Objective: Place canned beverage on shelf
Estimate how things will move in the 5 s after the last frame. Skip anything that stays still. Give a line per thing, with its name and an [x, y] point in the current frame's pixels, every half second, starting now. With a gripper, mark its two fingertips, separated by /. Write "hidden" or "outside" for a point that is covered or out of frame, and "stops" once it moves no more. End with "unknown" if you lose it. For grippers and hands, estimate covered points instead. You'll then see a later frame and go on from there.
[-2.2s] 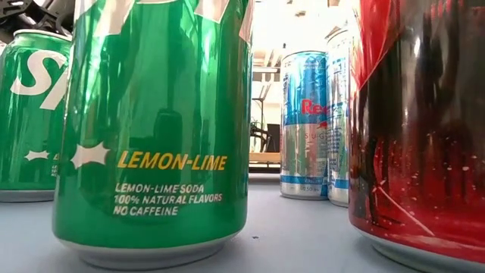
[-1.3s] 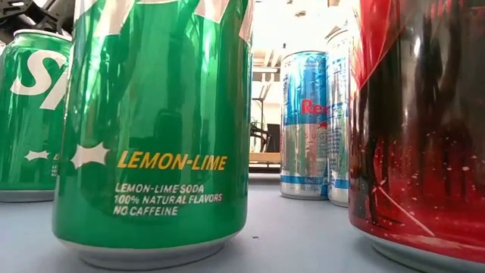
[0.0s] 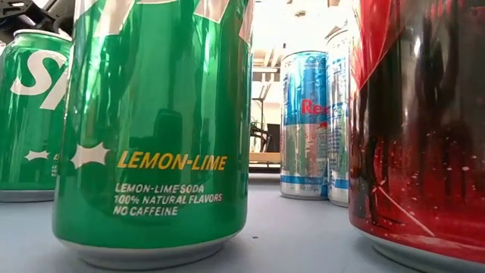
black robot gripper: outside [266, 58]/[256, 52] [241, 67]/[227, 64] [224, 73]/[208, 73] [224, 74]/[208, 74] [224, 76]/[208, 76] outside outside outside outside outside

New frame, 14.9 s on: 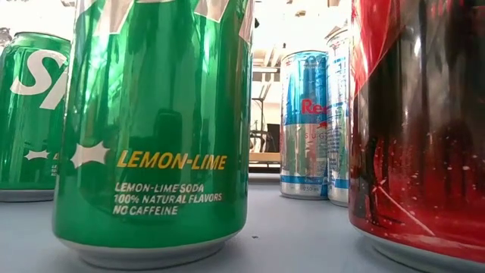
blue and silver Red Bull can: [305, 125] [305, 125] [305, 125] [305, 125] [305, 124] [305, 124] [304, 124] [304, 125] [305, 124] [302, 124] [293, 123]
black robot gripper: outside outside [330, 4]/[315, 23] [331, 13]/[312, 32] [331, 28]/[306, 46] [331, 43]/[299, 61] [323, 41]/[296, 60] [315, 33]/[294, 52] [325, 44]/[293, 64] [314, 47]/[285, 62] [294, 50]/[268, 64]

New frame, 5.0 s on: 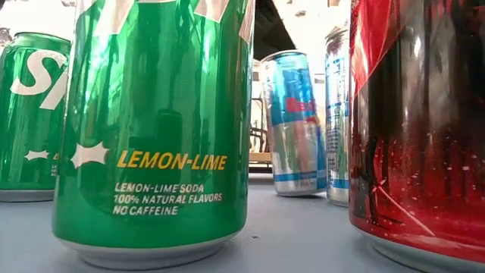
blue and silver Red Bull can: [293, 123] [308, 125] [308, 125] [307, 124] [307, 125] [307, 125] [308, 125] [302, 120] [297, 114] [284, 77] [265, 9]
black robot gripper: [294, 50]/[268, 64] [295, 32]/[283, 50] [324, 38]/[303, 55] [324, 55]/[297, 67] [321, 54]/[295, 67] [318, 54]/[294, 67] [314, 53]/[292, 67] [309, 53]/[286, 67] [303, 53]/[280, 67] [300, 52]/[276, 67] outside

